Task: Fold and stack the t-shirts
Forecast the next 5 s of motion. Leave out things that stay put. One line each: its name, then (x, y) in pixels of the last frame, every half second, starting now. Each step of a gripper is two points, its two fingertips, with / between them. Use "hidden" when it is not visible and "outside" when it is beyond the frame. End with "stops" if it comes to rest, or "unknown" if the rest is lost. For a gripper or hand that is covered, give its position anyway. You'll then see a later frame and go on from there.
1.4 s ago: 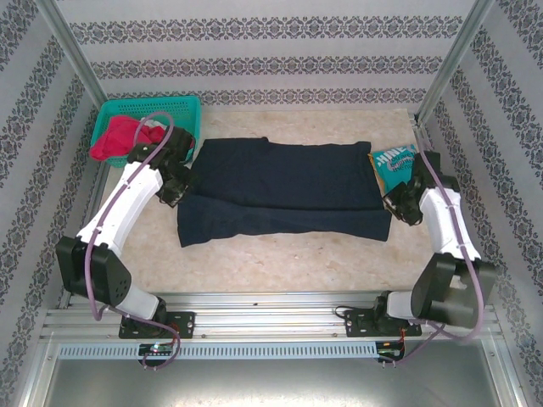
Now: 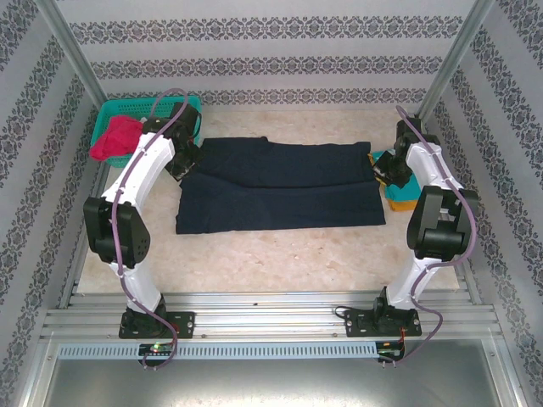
navy t-shirt: (280, 186) (280, 185) (280, 185) (280, 185) (280, 185) (280, 191) (282, 203) (286, 217) stops
robot's left gripper: (189, 171)/(189, 171) (191, 166)/(191, 166) (195, 162)/(195, 162) (197, 163)/(197, 163) (185, 167)/(210, 151) (201, 206)/(225, 191) (194, 230)/(219, 216) (193, 245)/(220, 230) (214, 195)/(237, 179) (221, 162)/(235, 150) (218, 165)/(228, 154)
robot's right gripper: (381, 180)/(381, 180) (379, 177)/(379, 177) (377, 178)/(377, 178) (377, 177)/(377, 178) (364, 169)/(382, 185) (336, 193)/(354, 206) (341, 213)/(359, 226) (350, 233)/(369, 248) (346, 194)/(365, 208) (344, 195)/(363, 209) (344, 186)/(362, 199)

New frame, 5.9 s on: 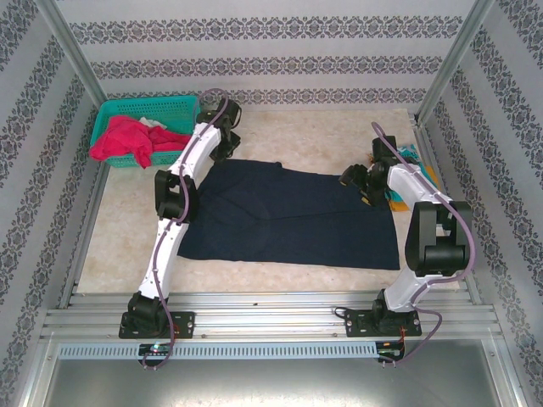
robot's left gripper: (221, 160)/(229, 150) (224, 162)/(233, 154) (227, 165)/(230, 163) (227, 165)/(227, 164) (225, 161)/(225, 161) (218, 166)/(218, 166) (211, 174)/(211, 174) stops
robot's right gripper: (345, 183)/(362, 198) (344, 184)/(362, 198) (345, 184)/(362, 199) (364, 160)/(378, 175) (366, 163)/(377, 173) (359, 166)/(370, 176) (359, 163)/(371, 168) (361, 173)/(371, 177) (364, 173)/(369, 174) (366, 171)/(374, 174) (363, 176)/(370, 179)

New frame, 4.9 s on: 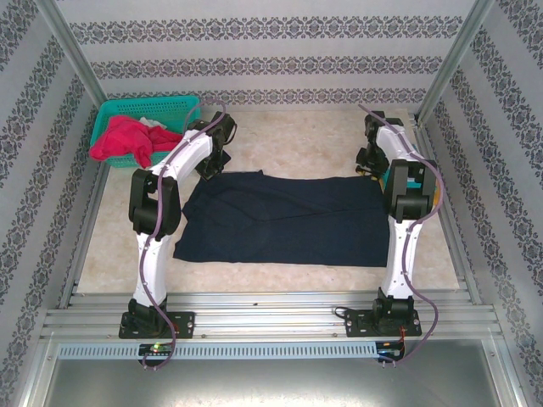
navy t-shirt: (283, 220) (283, 220) (282, 218) (281, 220) (280, 226) (278, 231) (276, 237) (274, 243) (273, 247) stops
robot's left gripper: (210, 174)/(211, 174) (210, 173)/(210, 173) (207, 167)/(207, 167) (200, 173)/(200, 173) (196, 194)/(197, 194) (190, 224)/(191, 224) (191, 239)/(191, 239) (197, 214)/(197, 213) (189, 261)/(189, 261) (191, 273)/(191, 273) (183, 270)/(198, 254)
robot's right gripper: (364, 175)/(372, 178) (365, 176)/(365, 176) (366, 176)/(366, 176) (372, 173)/(372, 173) (377, 198)/(377, 198) (375, 220)/(375, 220) (374, 228)/(374, 228) (376, 213)/(376, 213) (373, 229)/(373, 229) (367, 241)/(367, 241) (360, 219)/(378, 229)

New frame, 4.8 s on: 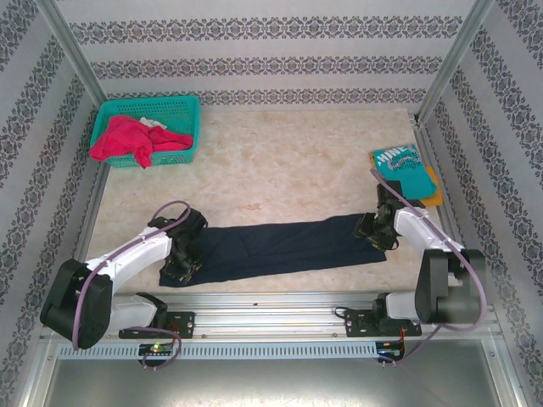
navy t-shirt: (271, 249) (271, 249) (280, 239) (302, 217) (301, 214) (305, 209) (308, 203) (325, 195) (328, 193) (325, 194) (310, 195)
robot's left gripper: (189, 276)/(195, 270) (193, 244)/(205, 232) (216, 227)/(223, 223) (245, 172)/(258, 167) (227, 160)/(248, 154) (186, 216)/(208, 205) (182, 223)/(211, 209) (239, 195)/(269, 200) (327, 207)/(340, 235) (340, 230)/(346, 258) (297, 231)/(306, 257)
robot's right gripper: (359, 235)/(373, 243) (347, 219)/(363, 227) (342, 229)/(354, 236) (342, 236)/(355, 243) (311, 187)/(327, 191) (242, 172)/(256, 173) (254, 157)/(267, 162) (296, 138)/(310, 147) (358, 160)/(372, 173) (379, 174)/(394, 188) (357, 181)/(375, 191)

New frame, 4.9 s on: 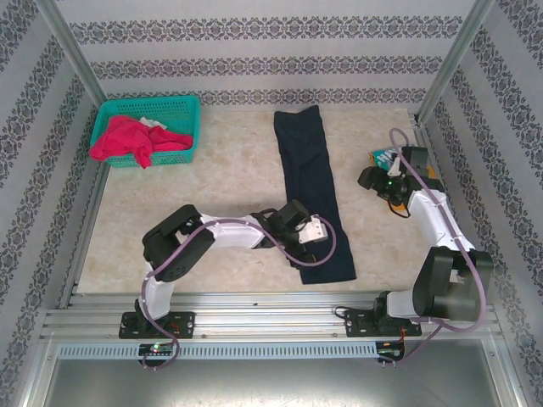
navy t-shirt: (311, 195) (305, 193) (305, 193) (305, 193) (305, 193) (305, 195) (304, 193) (302, 181) (301, 173) (300, 169) (300, 167)
robot's left gripper: (305, 232)/(313, 259) (281, 229)/(293, 255) (254, 205)/(273, 228) (241, 216)/(254, 246) (242, 234)/(249, 266) (241, 238)/(247, 269) (240, 238)/(248, 269) (238, 227)/(248, 255) (243, 213)/(254, 240) (247, 204)/(258, 229) (250, 198)/(260, 221)
robot's right gripper: (364, 180)/(382, 190) (322, 195)/(345, 196) (317, 225)/(335, 207) (319, 285)/(319, 261) (311, 282)/(310, 265) (310, 275)/(310, 275) (309, 261)/(309, 261) (307, 229)/(307, 229) (303, 196)/(303, 196) (298, 182)/(298, 181) (296, 173)/(296, 173)

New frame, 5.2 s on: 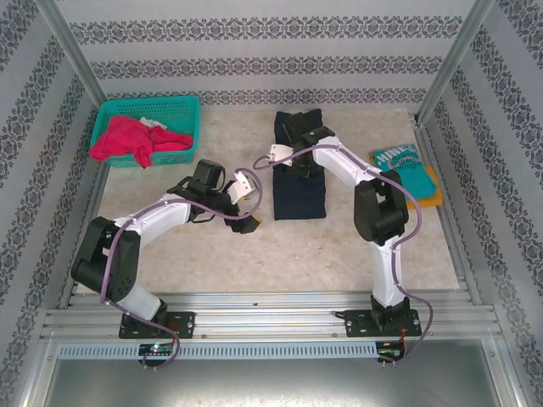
navy t-shirt: (300, 166) (300, 165) (300, 164) (299, 164) (297, 166) (295, 176) (294, 190) (294, 190) (294, 189) (293, 192) (293, 203)
robot's left gripper: (250, 198)/(260, 221) (254, 195)/(264, 217) (257, 194)/(266, 215) (266, 171)/(286, 181) (284, 176)/(295, 177) (273, 202)/(283, 202) (254, 209)/(277, 210) (204, 211)/(232, 209) (192, 220)/(220, 217) (195, 219)/(222, 215) (236, 208)/(256, 200)
robot's right gripper: (295, 168)/(296, 168) (300, 166)/(300, 166) (295, 169)/(302, 155) (313, 145)/(338, 140) (315, 165)/(322, 168) (310, 185)/(315, 188) (310, 186)/(330, 186) (280, 252)/(285, 229) (287, 252)/(288, 238) (287, 240)/(287, 239) (293, 249)/(293, 249)

